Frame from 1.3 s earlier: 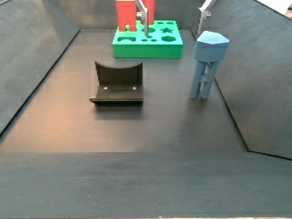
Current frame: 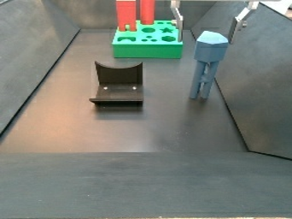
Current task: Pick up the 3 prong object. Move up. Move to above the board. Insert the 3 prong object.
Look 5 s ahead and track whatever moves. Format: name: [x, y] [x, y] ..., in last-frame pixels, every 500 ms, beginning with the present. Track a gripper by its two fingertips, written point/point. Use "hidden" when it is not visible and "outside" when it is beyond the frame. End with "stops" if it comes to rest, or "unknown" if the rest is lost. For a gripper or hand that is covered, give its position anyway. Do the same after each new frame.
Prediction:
blue three-prong object: [208, 61] [208, 61] [208, 61] [208, 61] [207, 60] [205, 60] [203, 57] [209, 37] [211, 11] [213, 1] hidden
gripper: [182, 40]/[226, 42] [187, 45]/[229, 47] [189, 47]/[230, 50] [190, 53]/[228, 59] [200, 56]/[216, 59] [197, 55]/[213, 58] [195, 51]/[212, 54] [201, 32]/[219, 35] [204, 4]/[223, 6] outside outside

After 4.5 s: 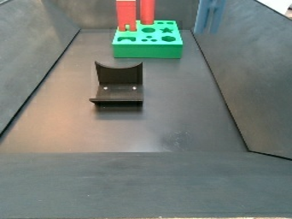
blue three-prong object: [213, 1] hidden hidden hidden hidden [151, 1] [148, 1] [148, 4] [149, 9] [149, 13] [151, 21]
gripper: outside outside outside outside outside outside outside outside outside [143, 2]/[154, 4] [146, 11]/[157, 13]

